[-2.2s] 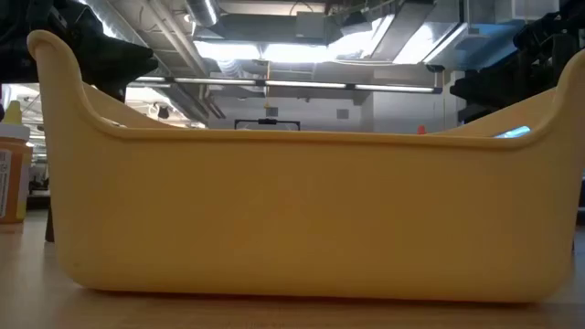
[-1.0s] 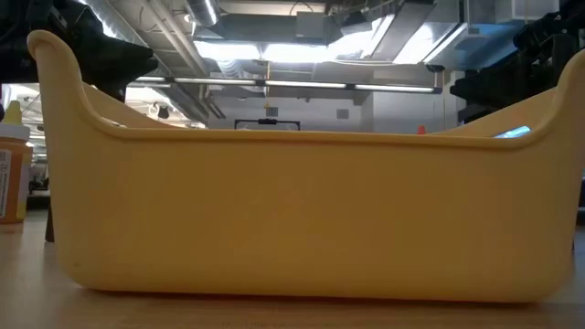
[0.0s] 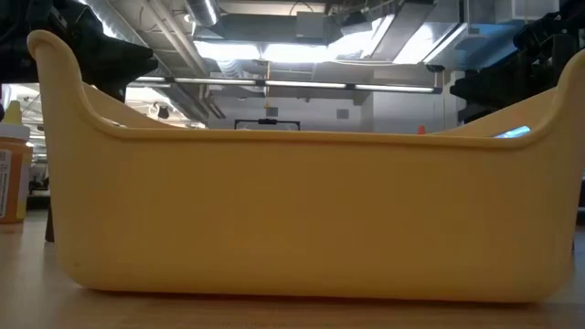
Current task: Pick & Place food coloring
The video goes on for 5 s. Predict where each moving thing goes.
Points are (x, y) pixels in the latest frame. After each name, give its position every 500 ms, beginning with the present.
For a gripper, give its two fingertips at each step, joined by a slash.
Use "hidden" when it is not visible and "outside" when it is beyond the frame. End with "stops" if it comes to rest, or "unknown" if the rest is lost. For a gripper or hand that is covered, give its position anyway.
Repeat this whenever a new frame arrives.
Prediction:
robot's left gripper: (159, 63)/(154, 55) (159, 63)/(154, 55) (159, 63)/(154, 55) (159, 63)/(154, 55) (159, 63)/(154, 55) (159, 63)/(154, 55) (159, 63)/(154, 55) (159, 64)/(154, 55) (160, 65)/(156, 57) (160, 55)/(153, 40) (162, 57)/(151, 33)

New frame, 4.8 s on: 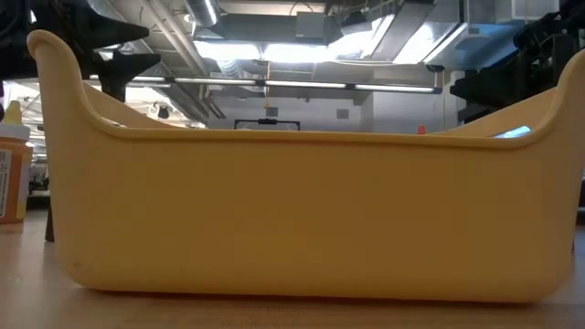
yellow food coloring bottle: (10, 171) (10, 171) (10, 171) (10, 171) (10, 171) (10, 171) (27, 157) (111, 90) (196, 22) (197, 72) (198, 122)
robot's left gripper: (161, 57)/(150, 34) (162, 42)/(153, 17) (162, 73)/(160, 53) (90, 123)/(95, 114) (45, 147)/(49, 148) (9, 143)/(10, 142) (8, 142)/(7, 141) (66, 100)/(61, 93) (184, 13)/outside (209, 41)/(201, 19) (210, 97)/(202, 82)

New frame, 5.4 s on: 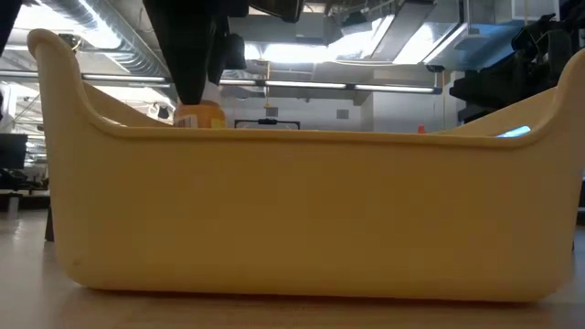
robot's left gripper: (201, 121)/(193, 110) (202, 121)/(193, 109) (187, 117)/(176, 100) (143, 46)/(127, 27) outside outside outside outside outside outside outside

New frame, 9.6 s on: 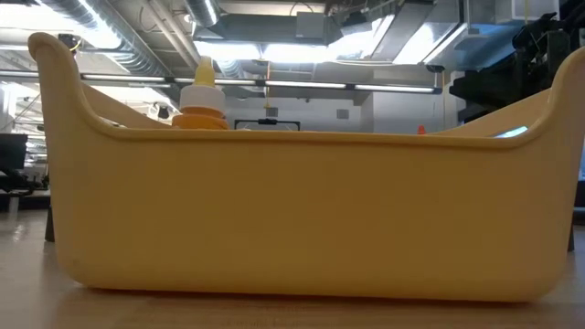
yellow food coloring bottle: (198, 166) (198, 166) (198, 166) (198, 166) (198, 166) (198, 166) (198, 166) (201, 166) (207, 166) stops
pink food coloring bottle: hidden hidden hidden (58, 22) hidden (269, 2) (159, 64) (174, 110) (172, 145) (177, 151) (161, 147)
robot's left gripper: outside outside outside outside outside outside (142, 38)/(139, 12) (154, 80)/(154, 64) (157, 100)/(158, 88) (162, 100)/(165, 86) (146, 95)/(146, 78)

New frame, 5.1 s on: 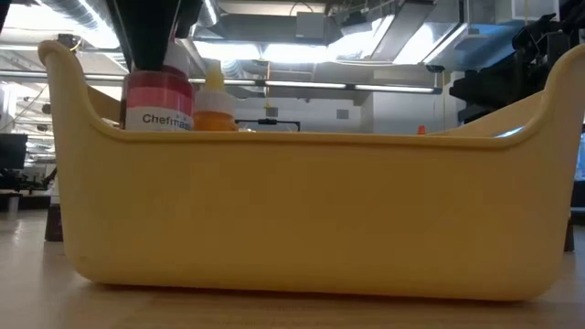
pink food coloring bottle: (156, 146) (194, 159) (199, 160) stops
robot's left gripper: (148, 96)/(148, 79) (145, 97)/(145, 75) (215, 14)/outside (243, 26)/(249, 10) (218, 43)/(220, 25) (194, 83)/(197, 78) (199, 62)/(196, 49) (177, 27)/(162, 4) (181, 26)/(169, 5) stops
robot's right gripper: (451, 80)/(448, 86) (451, 80)/(448, 86) (451, 80)/(448, 86) (454, 77)/(449, 83) (454, 77)/(449, 83) (460, 68)/(451, 78) (469, 46)/(450, 67) (472, 4)/(447, 30) (565, 47)/(517, 80) outside outside

